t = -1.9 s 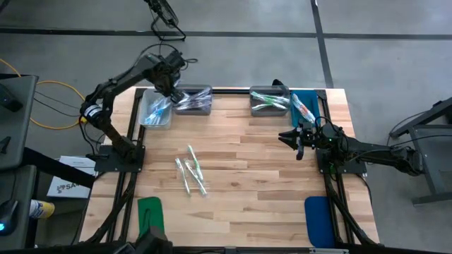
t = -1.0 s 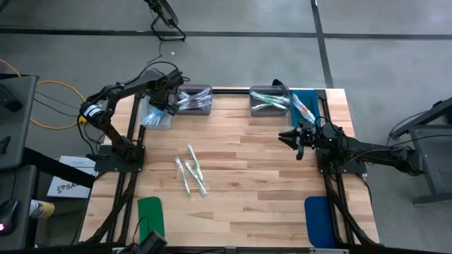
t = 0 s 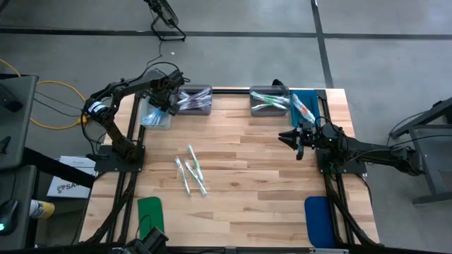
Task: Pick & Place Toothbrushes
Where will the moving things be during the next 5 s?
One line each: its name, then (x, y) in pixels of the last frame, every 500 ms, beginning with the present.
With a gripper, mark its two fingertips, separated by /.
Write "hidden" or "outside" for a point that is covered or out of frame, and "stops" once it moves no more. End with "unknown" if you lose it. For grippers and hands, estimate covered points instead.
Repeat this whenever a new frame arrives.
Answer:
wrapped green toothbrush: (183, 176) (183, 176) (183, 176) (183, 176) (183, 176) (183, 176) (183, 177) (185, 177) (191, 178) (209, 165) (229, 148)
robot's left gripper: (157, 107)/(160, 109) (156, 97)/(163, 104) (184, 126)/(181, 135) (183, 151)/(176, 157) (183, 161)/(177, 166) (185, 163)/(178, 168) (184, 164)/(180, 167) (181, 168)/(181, 168) (183, 167)/(183, 167) (213, 157)/(213, 157) (236, 135)/(236, 135)

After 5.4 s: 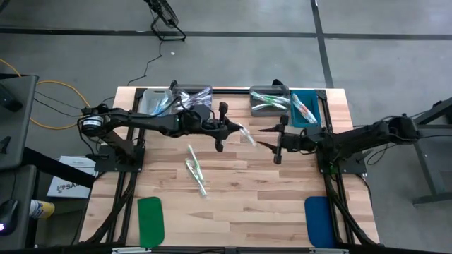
wrapped green toothbrush: (246, 134) (250, 133) (252, 133) (258, 128) (264, 113) (268, 104) (269, 100) stops
robot's left gripper: (243, 128)/(243, 128) (243, 123)/(243, 123) (242, 124)/(242, 124) (240, 122)/(239, 126) (223, 119)/(222, 125) (218, 125)/(217, 130) stops
robot's right gripper: (257, 141)/(259, 132) (250, 142)/(252, 129) (248, 137)/(249, 132) (249, 129)/(250, 128) (261, 108)/(262, 107) (265, 99)/(265, 98) (260, 96)/(260, 95) (264, 97)/(264, 96) (265, 104)/(264, 103) (264, 104)/(263, 100) (264, 101)/(264, 92)

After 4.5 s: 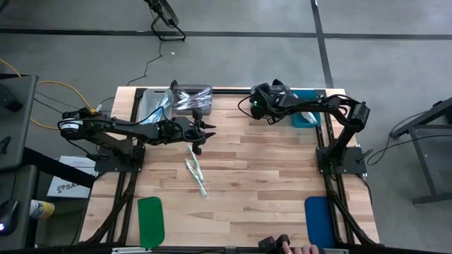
wrapped green toothbrush: (196, 163) (196, 163) (196, 163) (196, 163) (196, 163) (196, 163) (197, 160) (208, 154) (225, 149) (233, 145) (235, 145)
robot's left gripper: (216, 127)/(216, 132) (216, 127)/(215, 132) (212, 133)/(211, 139) (198, 149)/(194, 153) (196, 152)/(192, 156) (194, 151)/(190, 154) (193, 151)/(192, 151) (201, 145)/(201, 145) (222, 138)/(222, 138) (228, 134)/(228, 134) (234, 133)/(234, 133)
robot's right gripper: (264, 104)/(263, 100) (264, 101)/(264, 93) (260, 114)/(263, 108) (261, 121)/(263, 114) (260, 126)/(262, 120) (260, 131)/(261, 124) (260, 131)/(262, 124) (253, 136)/(254, 129) (245, 146)/(245, 139) (243, 150)/(242, 140) (239, 155)/(238, 144)

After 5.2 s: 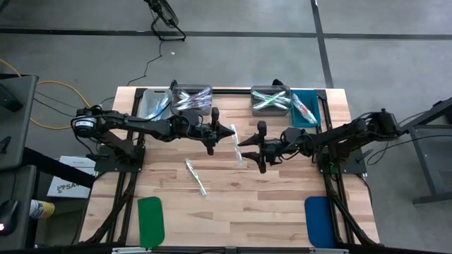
wrapped green toothbrush: (237, 145) (236, 143) (239, 136) (254, 115) (266, 104) (268, 103) (271, 102) stops
wrapped green toothbrush: (196, 178) (196, 178) (196, 178) (196, 178) (196, 178) (196, 178) (196, 178) (196, 178) (196, 178) (199, 178) (206, 172)
robot's left gripper: (235, 132)/(235, 132) (235, 133)/(235, 133) (234, 125)/(233, 133) (217, 120)/(216, 129) (212, 123)/(210, 130) (211, 124)/(210, 131) (210, 124)/(209, 132) (201, 138)/(197, 145) (194, 159)/(188, 164) (192, 163)/(187, 167) (194, 160)/(194, 161)
robot's right gripper: (238, 155)/(238, 146) (238, 152)/(238, 150) (237, 142)/(237, 142) (254, 115)/(254, 115) (264, 102)/(263, 101) (264, 103)/(264, 103) (263, 104)/(263, 101) (263, 110)/(265, 99) (259, 138)/(260, 126) (259, 145)/(259, 133) (259, 149)/(259, 138)

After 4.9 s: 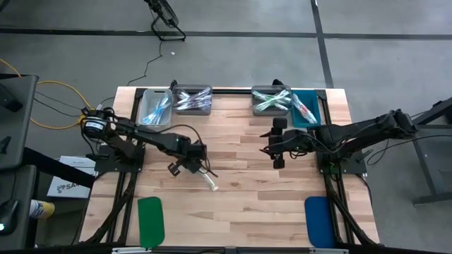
wrapped green toothbrush: (203, 174) (214, 163) (225, 151) (236, 140) (238, 135) (253, 115) (267, 100) (271, 99) stops
robot's left gripper: (193, 162)/(192, 162) (211, 150)/(211, 150) (226, 135)/(225, 136) (227, 127)/(227, 128) (227, 128)/(226, 129) (210, 113)/(210, 125) (196, 116)/(197, 126) (191, 118)/(193, 129) stops
robot's right gripper: (259, 149)/(259, 137) (251, 159)/(251, 148) (231, 151)/(233, 139) (229, 148)/(231, 138) (230, 141)/(230, 141) (251, 113)/(251, 112) (271, 94)/(271, 93) (270, 100)/(270, 99) (269, 102)/(269, 100) (269, 102)/(270, 96) (268, 101)/(270, 95)

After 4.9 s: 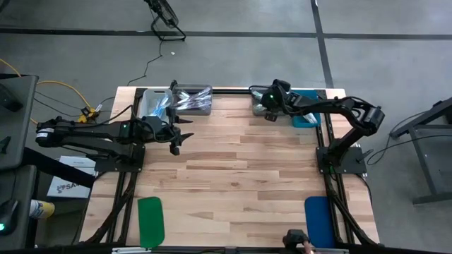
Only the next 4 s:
robot's left gripper: (192, 121)/(193, 131) (192, 121)/(193, 132) (186, 122)/(187, 132) (184, 134)/(185, 144) (181, 129)/(182, 140) (179, 128)/(181, 139) (179, 130)/(181, 140) (181, 134)/(182, 144) (182, 138)/(183, 148)
robot's right gripper: (268, 101)/(270, 96) (266, 99)/(269, 95) (268, 107)/(271, 102) (261, 142)/(261, 137) (272, 152)/(271, 147) (277, 150)/(277, 145) stops

